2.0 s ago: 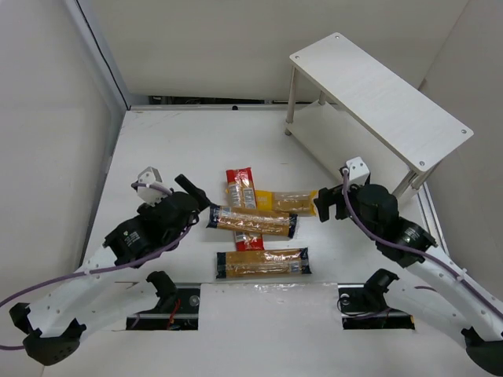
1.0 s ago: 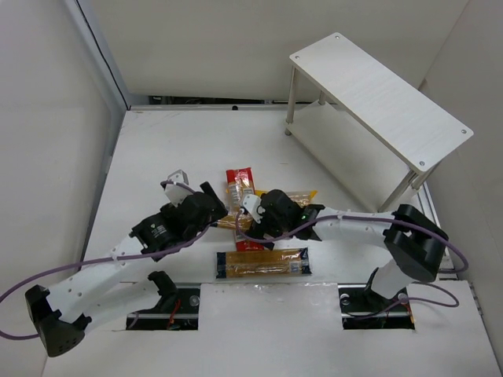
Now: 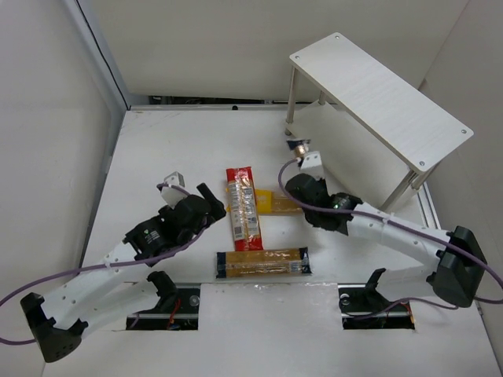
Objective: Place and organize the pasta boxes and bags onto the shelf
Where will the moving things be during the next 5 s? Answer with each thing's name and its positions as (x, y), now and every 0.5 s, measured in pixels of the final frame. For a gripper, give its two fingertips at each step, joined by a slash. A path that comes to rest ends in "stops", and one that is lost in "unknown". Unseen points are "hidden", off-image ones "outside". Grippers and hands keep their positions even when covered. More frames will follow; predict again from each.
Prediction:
spaghetti bag with dark blue ends: (310, 183) (364, 181) (379, 176) (384, 177) stops
red spaghetti bag: (244, 209) (244, 209) (244, 209) (245, 208) (250, 201) (275, 176) (326, 143) (341, 145) (348, 148) stops
robot's left gripper: (196, 218)/(222, 204) (211, 217)/(238, 207) (226, 225)/(253, 222) (235, 222)/(262, 221) (244, 218)/(250, 217) (266, 186)/(272, 189) (316, 154)/(320, 157) (338, 142)/(343, 145) (337, 133)/(358, 146) (291, 140)/(315, 150) (270, 159)/(292, 165)
robot's right gripper: (311, 189)/(317, 188) (360, 182)/(365, 184) (375, 173)/(391, 181) (324, 176)/(350, 177) (364, 174)/(396, 184) (358, 176)/(392, 183) (393, 181)/(423, 193) (390, 182)/(420, 193) (393, 183)/(423, 195) (358, 180)/(392, 182) (342, 187)/(375, 189)

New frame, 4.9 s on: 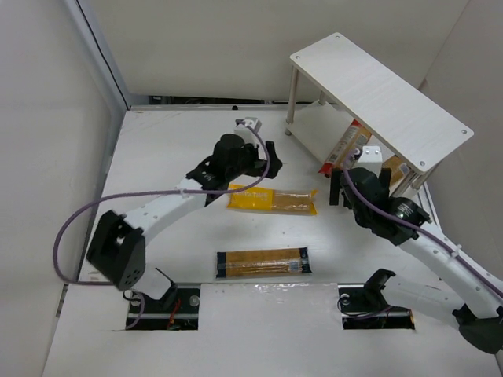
yellow spaghetti bag: (272, 200) (272, 200) (272, 200) (272, 200) (272, 200) (272, 200) (272, 200) (280, 192) (304, 133) (387, 133) (445, 135)
robot's left gripper: (257, 158)/(282, 164) (313, 176)/(324, 181) (330, 169)/(330, 170) (312, 158)/(314, 158) (258, 169)/(281, 173) (192, 207)/(218, 194) (190, 209)/(215, 195) (189, 208)/(214, 193) (189, 211)/(213, 196) (191, 213)/(215, 198) (193, 213)/(217, 198)
robot's right gripper: (338, 188)/(370, 187) (369, 185)/(403, 194) (381, 188)/(414, 199) (383, 188)/(416, 200) (324, 192)/(354, 180) (264, 197)/(269, 171) (268, 215)/(270, 193) (273, 203)/(276, 198) (300, 132)/(307, 129) (424, 112)/(430, 119) (434, 106)/(459, 130)

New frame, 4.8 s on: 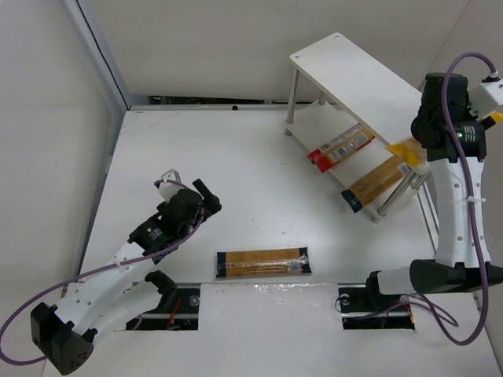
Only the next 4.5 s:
spaghetti bag with dark blue ends: (263, 263) (263, 263) (263, 263) (263, 263) (263, 258) (272, 215) (346, 125) (391, 87) (387, 90) (384, 91)
robot's left gripper: (193, 213)/(217, 198) (190, 212)/(215, 197) (189, 197)/(213, 180) (190, 191)/(215, 175) (184, 196)/(208, 179) stops
robot's right gripper: (444, 112)/(462, 134) (348, 101)/(386, 94) (272, 255)/(279, 228) (259, 271)/(262, 244) (250, 273)/(255, 250) (266, 227)/(271, 221) (378, 81)/(389, 85) (396, 71)/(402, 78) (391, 56)/(409, 84) (329, 135)/(362, 134)

